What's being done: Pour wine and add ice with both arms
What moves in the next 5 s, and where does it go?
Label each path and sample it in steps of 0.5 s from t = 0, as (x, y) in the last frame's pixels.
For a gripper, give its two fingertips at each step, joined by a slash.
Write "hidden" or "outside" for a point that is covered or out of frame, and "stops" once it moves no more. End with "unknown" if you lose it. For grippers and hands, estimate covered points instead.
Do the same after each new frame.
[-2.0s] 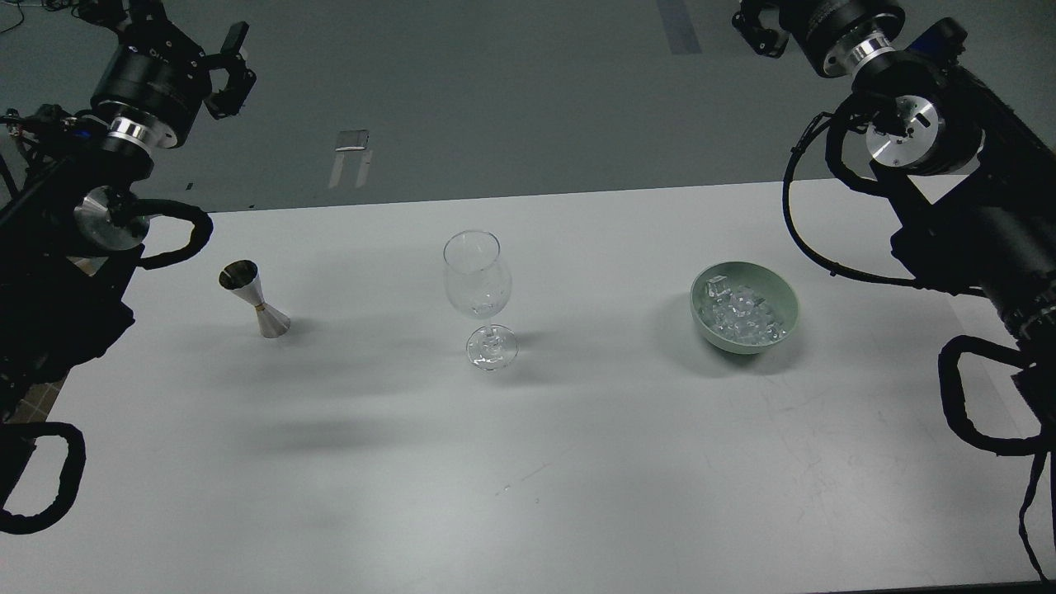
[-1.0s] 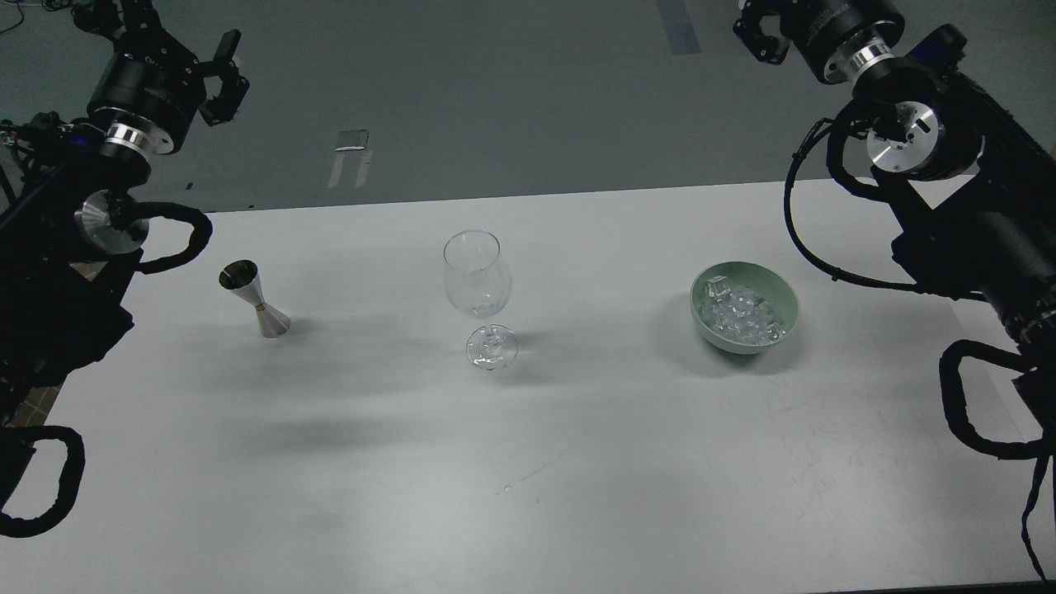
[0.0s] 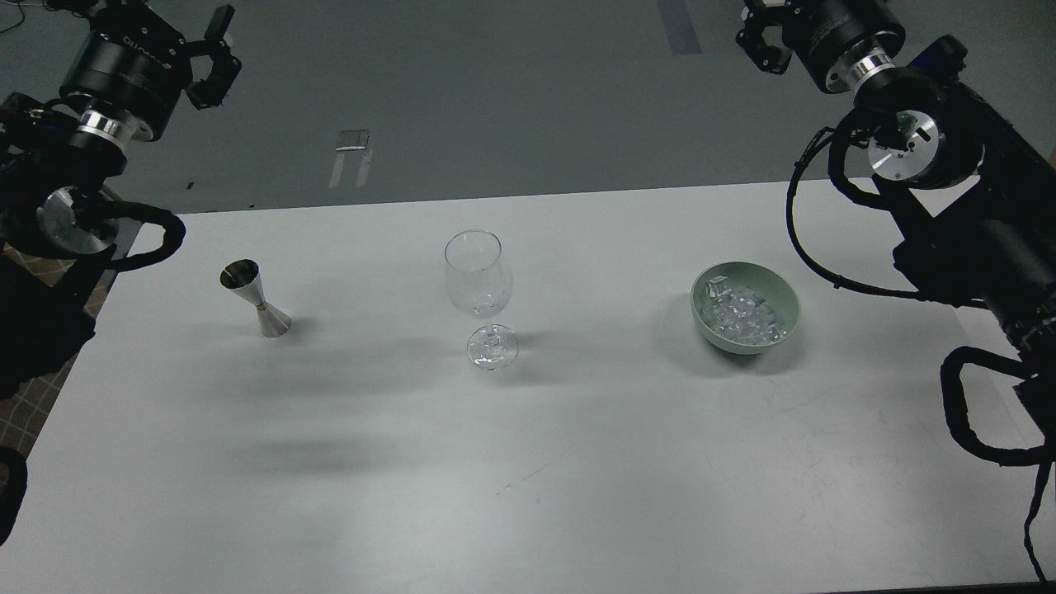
robot's left gripper: outside/(215, 1) outside (26, 63)/(136, 116) (85, 182)/(182, 223) (123, 239)/(214, 276) (185, 278)/(262, 315) (134, 289)/(219, 311) (188, 318)/(257, 347) (215, 301)/(266, 324) (213, 308)/(254, 323) (215, 314)/(256, 328)
robot's right gripper: outside outside outside/(751, 15) outside/(770, 20) outside/(775, 23) outside/(785, 20) outside/(792, 20) outside/(794, 20) outside/(798, 22) outside/(798, 22) outside/(813, 19)

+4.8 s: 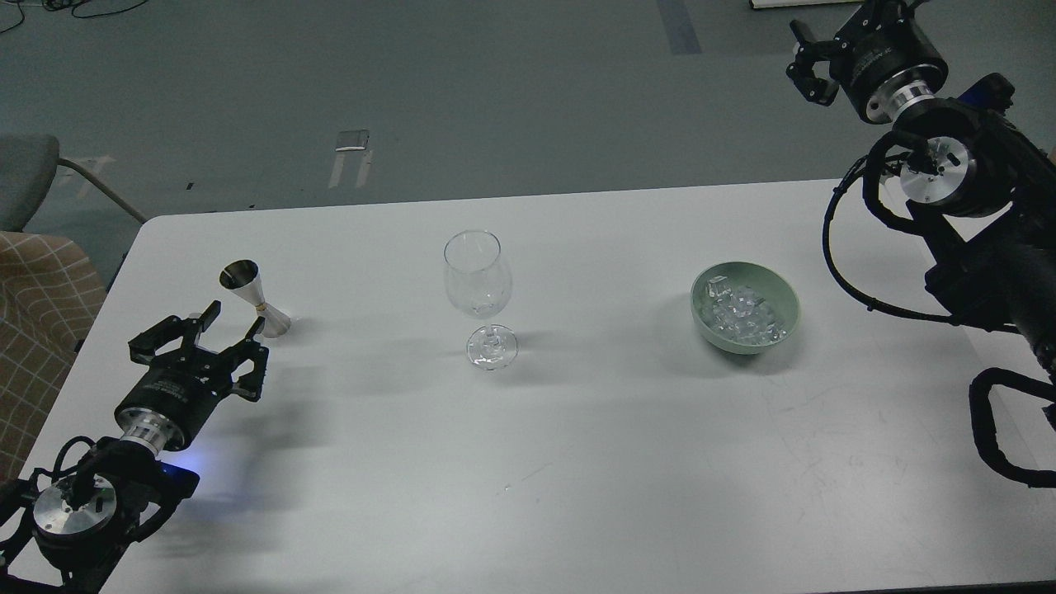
robot's left gripper: (215, 308)/(256, 322) (210, 313)/(255, 327) (219, 311)/(264, 324) (224, 309)/(271, 321) (217, 301)/(264, 312) (221, 297)/(267, 308) (227, 294)/(273, 304) (234, 286)/(273, 295) (238, 285)/(275, 292) (246, 281)/(274, 286) (250, 278)/(271, 283)
robot's right gripper: outside/(802, 22) outside/(820, 17) outside/(825, 21) outside/(823, 23) stops

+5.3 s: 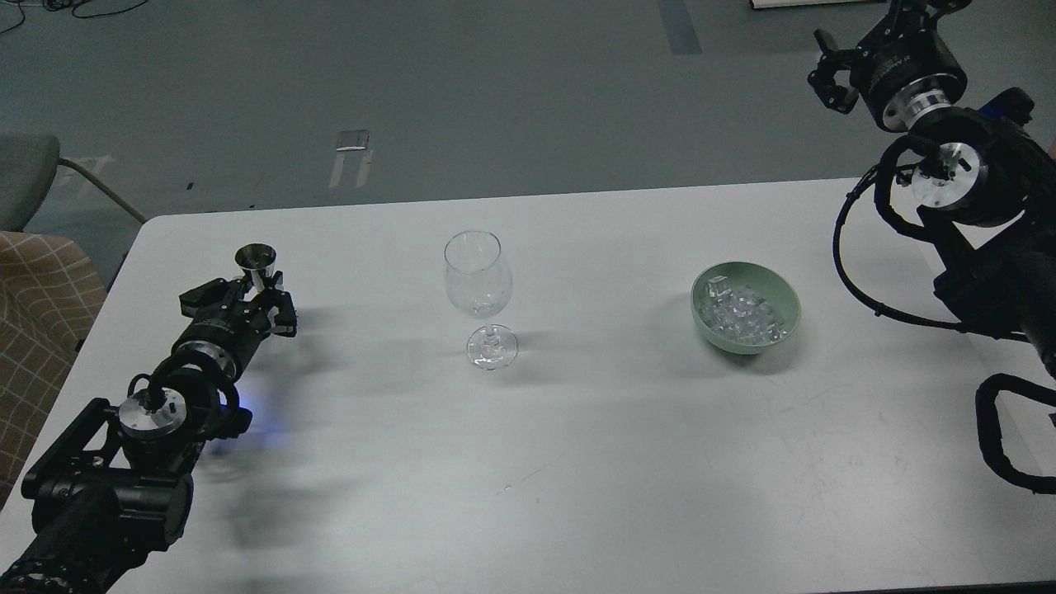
metal jigger: (264, 285) (264, 247) (263, 208) (276, 195) (281, 196) (340, 226) (370, 213) (402, 199) (412, 198) (419, 208) (419, 209)
robot's left gripper: (258, 266)/(276, 270) (260, 233)/(273, 236) (269, 204)/(272, 205) (283, 191)/(283, 191) (296, 196)/(296, 196) (353, 227)/(353, 227) (379, 211)/(379, 211) (414, 197)/(414, 197) (424, 197)/(424, 197) (432, 209)/(432, 209) (427, 209)/(427, 209)

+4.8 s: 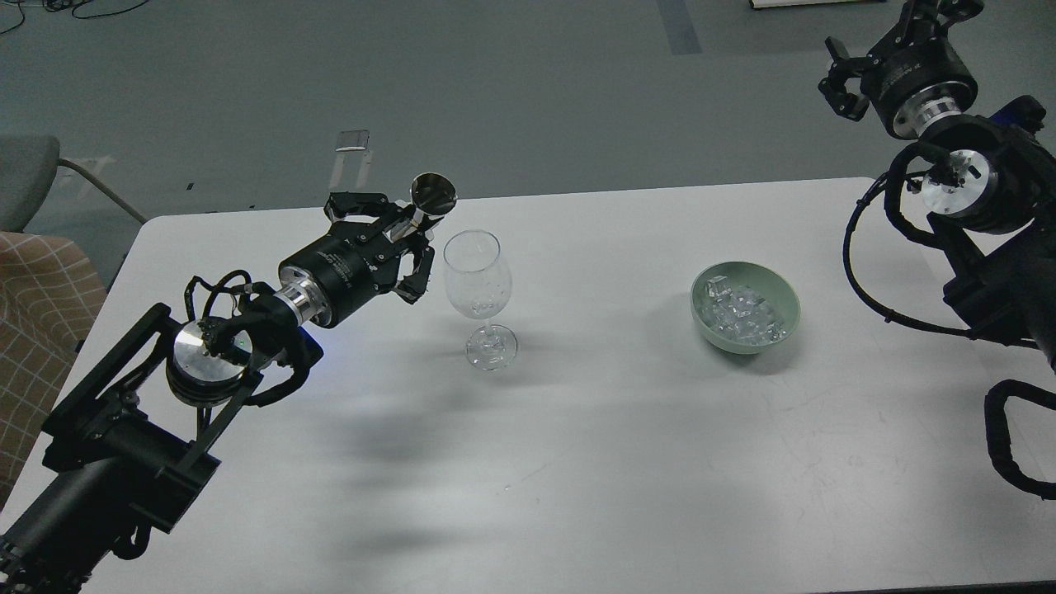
metal jigger: (419, 210) (418, 208) (417, 208) (417, 205) (419, 204) (420, 203) (421, 203) (421, 200) (422, 195) (418, 185) (412, 169)
robot's left gripper: (429, 209)/(429, 209) (428, 207)/(428, 207) (428, 202)/(428, 202) (429, 198)/(429, 198) (429, 198)/(429, 198) (431, 197)/(431, 197) (432, 195)/(432, 195) (431, 193)/(431, 193) (430, 182)/(430, 182) (428, 171)/(428, 171) (423, 161)/(423, 161)

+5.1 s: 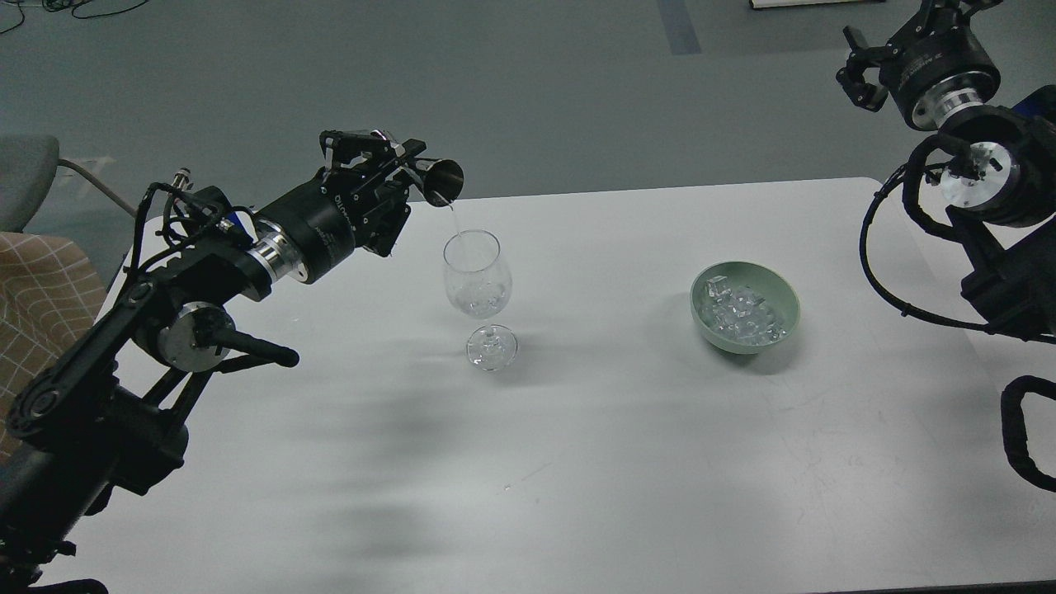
metal jigger: (411, 165) (408, 154) (409, 145) (414, 139) (401, 116) (308, 130) (270, 208) (252, 256) (251, 262) stops
robot's left gripper: (421, 153)/(421, 153) (410, 136)/(410, 136) (417, 127)/(417, 127) (423, 121)/(423, 121) (403, 98)/(403, 98) (309, 125)/(309, 125) (271, 216)/(271, 216) (252, 269)/(252, 269) (246, 266)/(263, 271) (242, 258)/(263, 265) (236, 252)/(268, 262)
robot's right gripper: outside/(855, 28) outside/(858, 27) outside/(858, 27) outside/(857, 22) outside/(858, 21) outside/(858, 30) outside/(872, 51) stops

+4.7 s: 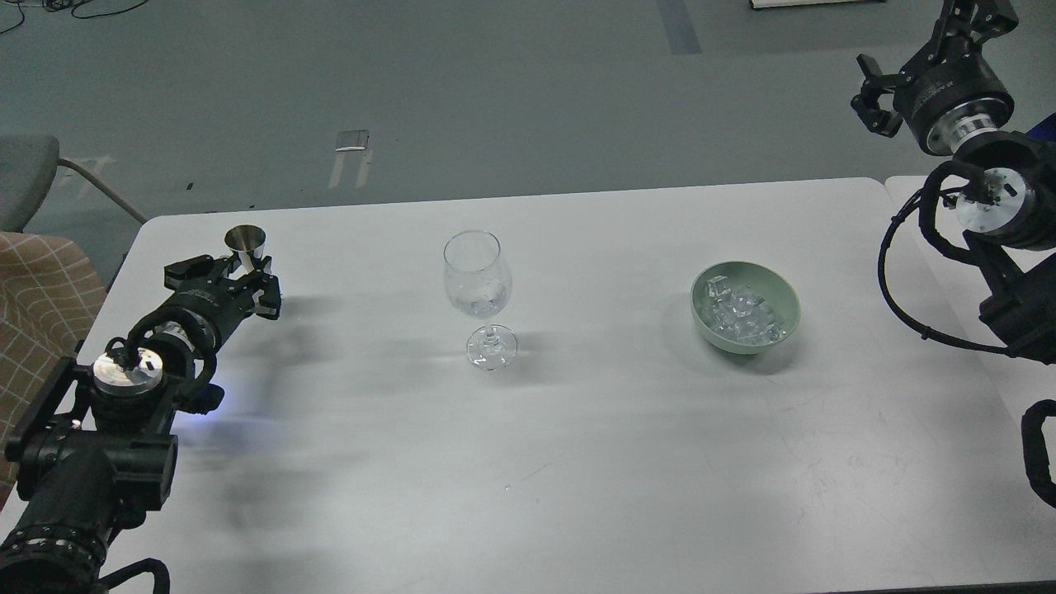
robot's left gripper: (238, 253)/(267, 261) (233, 250)/(268, 261) (221, 240)/(277, 258) (196, 215)/(265, 236) (162, 111)/(244, 146) outside/(242, 55) (193, 9)/(262, 77) (151, 11)/(227, 74) (143, 13)/(220, 77) (154, 9)/(232, 74) (138, 1)/(219, 67)
robot's right gripper: outside/(869, 56) outside/(868, 53) outside/(869, 52) outside/(867, 50) outside/(874, 29) outside/(897, 30) outside/(885, 42) (781, 111)/(838, 120) (775, 215)/(824, 201) (756, 251)/(804, 234) (725, 292)/(760, 276)

